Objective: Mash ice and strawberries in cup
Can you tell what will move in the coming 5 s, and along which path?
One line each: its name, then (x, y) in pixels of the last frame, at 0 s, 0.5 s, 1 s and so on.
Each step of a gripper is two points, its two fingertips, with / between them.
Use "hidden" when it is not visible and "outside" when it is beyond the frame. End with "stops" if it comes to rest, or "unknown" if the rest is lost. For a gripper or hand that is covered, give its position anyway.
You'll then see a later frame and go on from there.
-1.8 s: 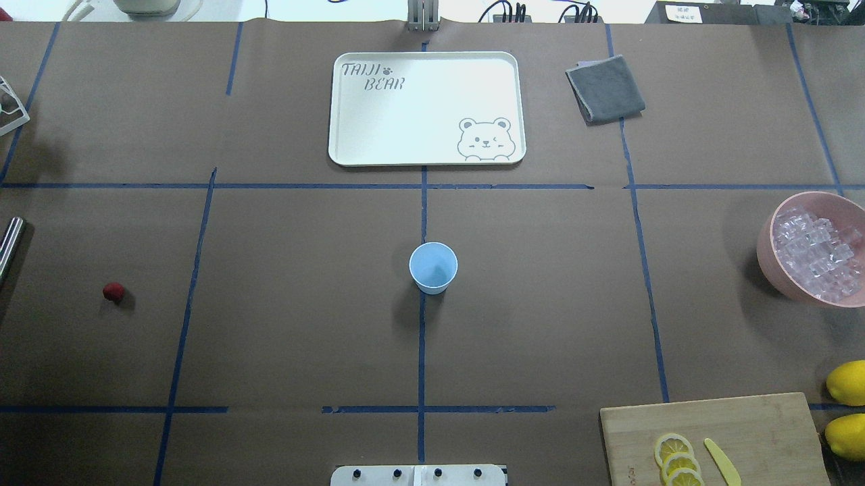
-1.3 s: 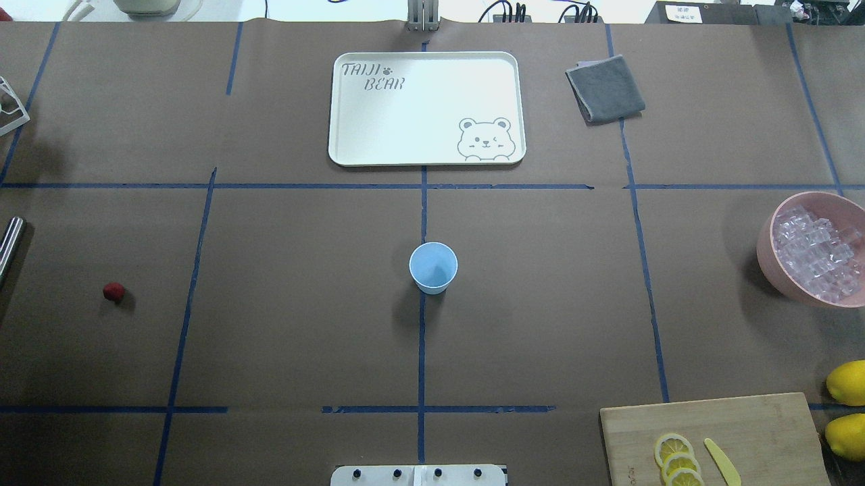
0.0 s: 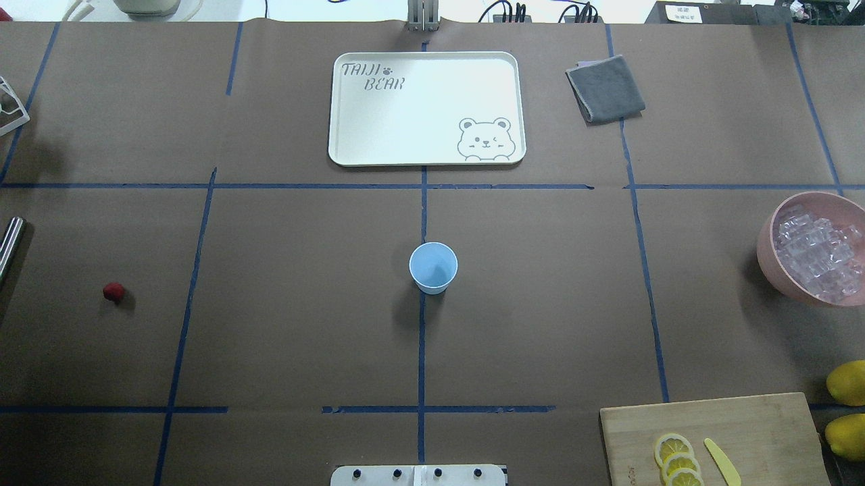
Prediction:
clear ice cube: (847, 257) (847, 257) (847, 257) (847, 257) (847, 257) (847, 257) (847, 257) (849, 253) hidden hidden (822, 160)
robot's right gripper: outside (856, 234)/outside (844, 248)/outside (837, 259)/(861, 247) (839, 260)/(863, 248) (832, 264)/(855, 251) (831, 265)/(855, 253) (834, 261)/(847, 253) outside outside (799, 159)/(810, 155)

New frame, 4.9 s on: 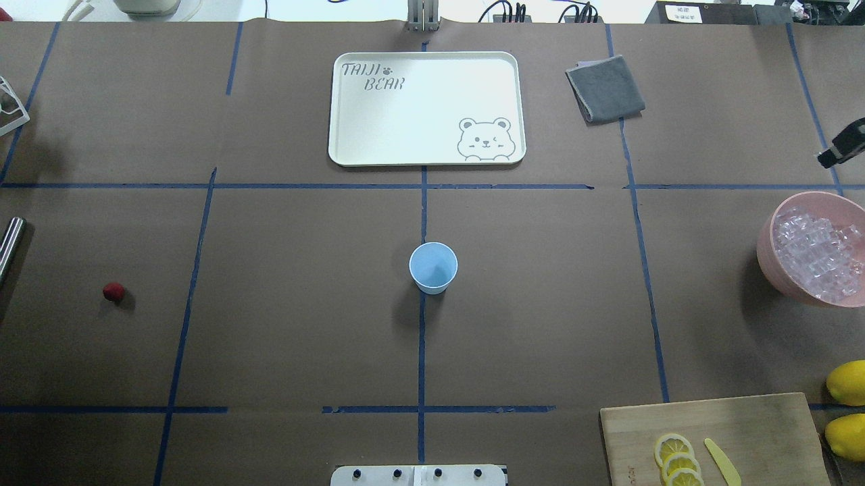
clear ice cube: (845, 165) (649, 185) (487, 253) (443, 271) (436, 271) (431, 271) (434, 270) stops
robot's right gripper: (821, 164)/(831, 160) (626, 185)/(639, 183) (467, 262)/(480, 262) (420, 273)/(433, 273) (420, 271)/(433, 270) (421, 267)/(434, 266) (416, 263)/(442, 263) (402, 256)/(457, 255) (406, 246)/(463, 245) (507, 207)/(570, 207) (699, 187)/(761, 178)

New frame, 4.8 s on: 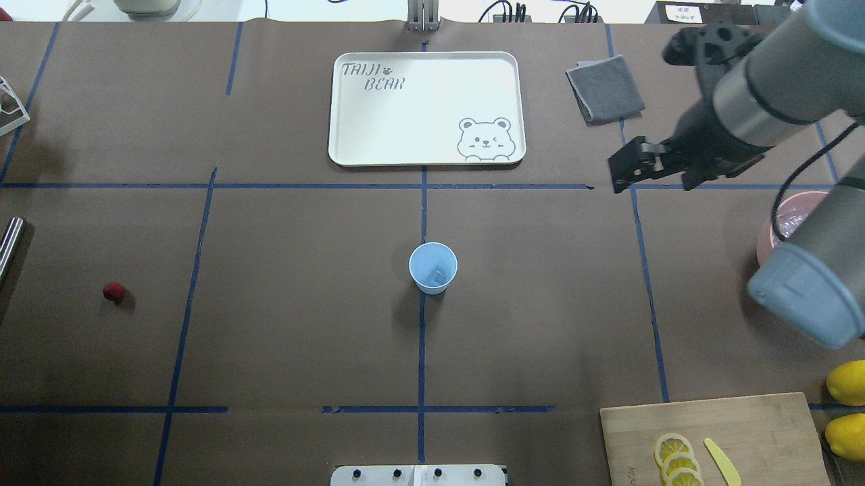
clear ice cube: (833, 270) (833, 270) (833, 270) (833, 270) (833, 270) (833, 270) (833, 270) (833, 270) (835, 266) (842, 255) (836, 223)
robot's right gripper: (611, 188)/(675, 185) (790, 211)/(846, 192) (826, 246)/outside (828, 260)/outside (809, 268)/(851, 250) (804, 275)/(841, 259) (806, 276)/(835, 264) (807, 276)/(833, 266) (810, 274)/(824, 268) (820, 258)/(830, 254) (825, 225)/(836, 221)

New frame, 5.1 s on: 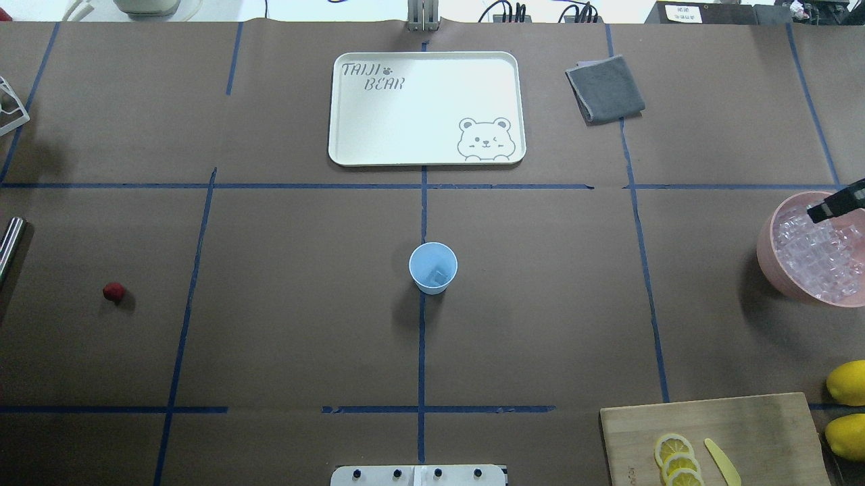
clear ice cube: (835, 219) (670, 219) (585, 233) (511, 250) (442, 266) (436, 269) (431, 271) stops
robot's right gripper: (814, 219)/(824, 215) (642, 216)/(654, 213) (469, 253)/(482, 253) (434, 261)/(448, 261) (433, 261)/(448, 261) (423, 261)/(459, 260) (412, 254)/(468, 255) (465, 198)/(523, 202) (648, 184)/(706, 180) (804, 207)/(861, 191) (816, 212)/outside

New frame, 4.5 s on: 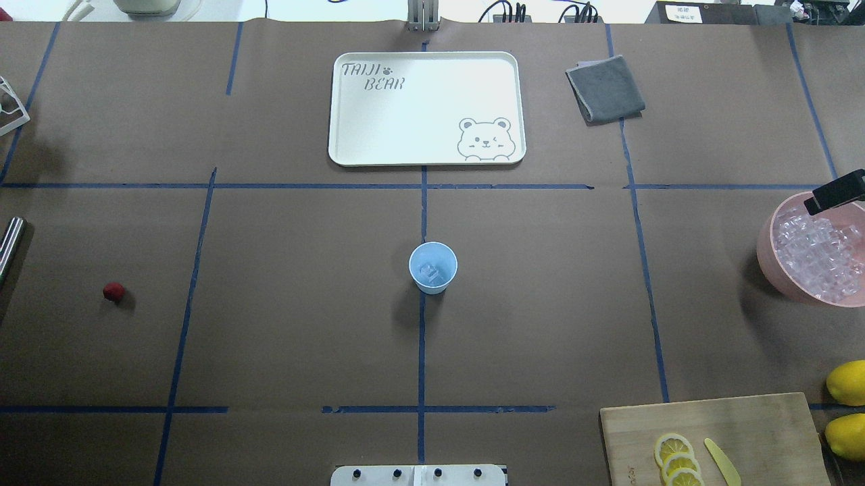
clear ice cube: (823, 240) (823, 240) (823, 240) (823, 240) (823, 240) (823, 240) (823, 240) (823, 240) (823, 240) (825, 229) (735, 205)
robot's right gripper: (805, 207)/(862, 192) (816, 212)/outside (815, 222)/outside (807, 226)/(859, 222) (802, 231)/(851, 227) (803, 234)/(842, 231) (800, 238)/(836, 234) (801, 238)/(834, 235) (815, 242)/(827, 240) (816, 232)/(828, 229) (754, 192)/(767, 190)

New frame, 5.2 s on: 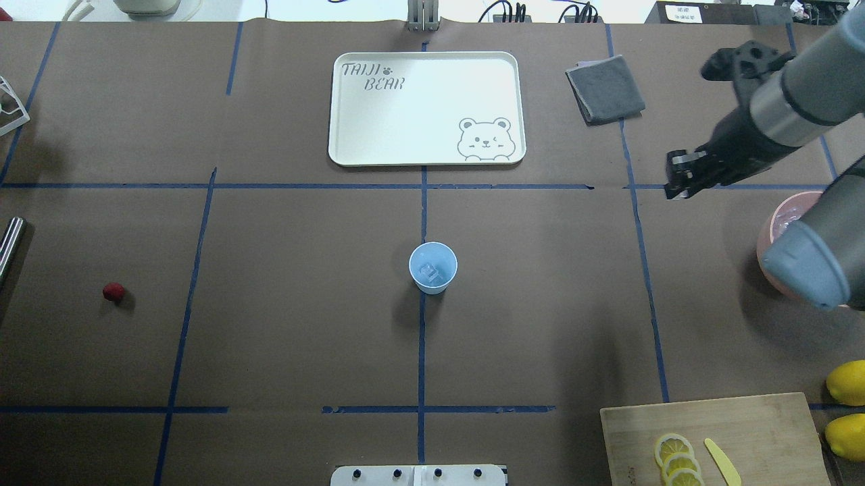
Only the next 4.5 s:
clear ice cube: (680, 194) (565, 224) (451, 253) (424, 263) stops
robot's right gripper: (663, 193)/(676, 193) (479, 224)/(493, 224) (416, 256)/(430, 256) (418, 262)/(432, 262) (421, 261)/(434, 262) (422, 259)/(436, 260) (408, 257)/(452, 259) (399, 252)/(456, 254) (408, 203)/(469, 210) (504, 146)/(565, 150)

